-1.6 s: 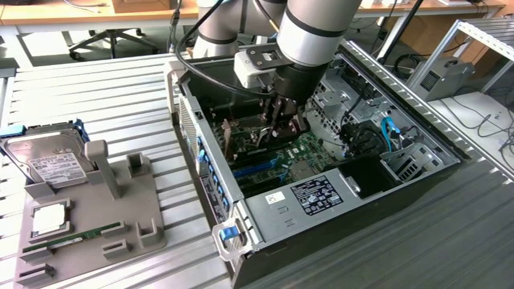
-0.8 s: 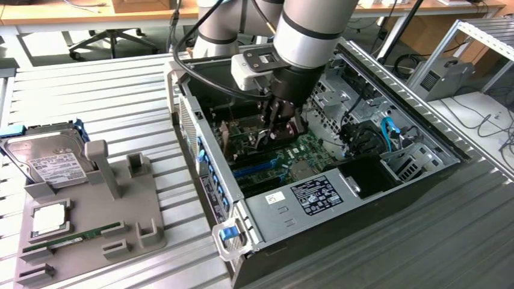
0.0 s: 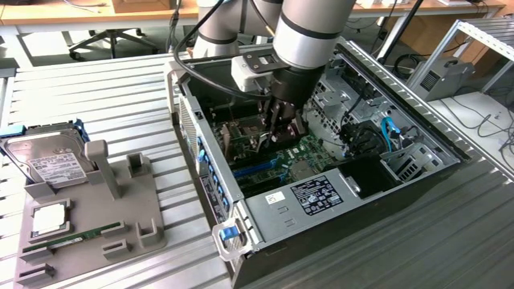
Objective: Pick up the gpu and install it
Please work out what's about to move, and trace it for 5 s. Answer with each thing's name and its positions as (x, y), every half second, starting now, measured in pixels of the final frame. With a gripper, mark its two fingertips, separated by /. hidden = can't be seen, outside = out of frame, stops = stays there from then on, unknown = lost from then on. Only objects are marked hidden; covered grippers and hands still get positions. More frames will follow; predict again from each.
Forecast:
black graphics card: (263, 146) (263, 146) (262, 147) (261, 148) (259, 149) (258, 150) (256, 151) (256, 153) (256, 155) stops
gripper: (267, 138)/(271, 145) (267, 137)/(271, 144) (267, 139)/(271, 146) (266, 141)/(270, 147) (264, 143)/(268, 149) (261, 142)/(265, 149) (259, 144)/(263, 151) (259, 146)/(263, 152) (259, 149)/(262, 155) stops

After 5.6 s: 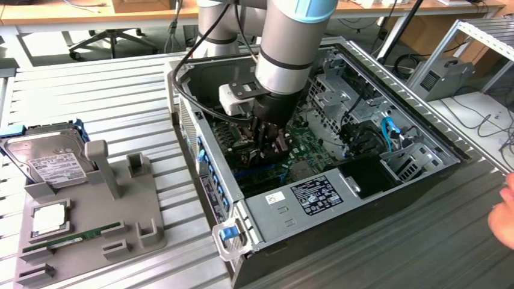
gripper: (257, 155)/(261, 161) (257, 156)/(261, 162) (257, 156)/(260, 163) (257, 158)/(260, 164) (256, 158)/(260, 164) (256, 156)/(261, 165) (254, 152)/(263, 168) (253, 137)/(264, 155) (252, 130)/(263, 148) (262, 133)/(267, 141) (271, 135)/(272, 136)

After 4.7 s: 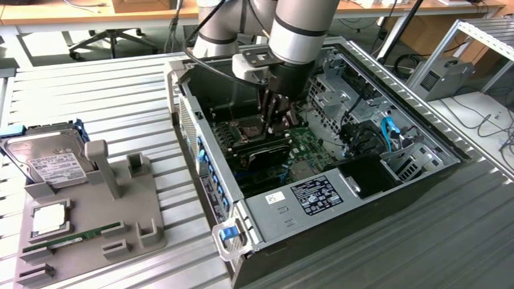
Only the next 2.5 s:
gripper: (265, 134)/(269, 139) (275, 134)/(275, 135) stops

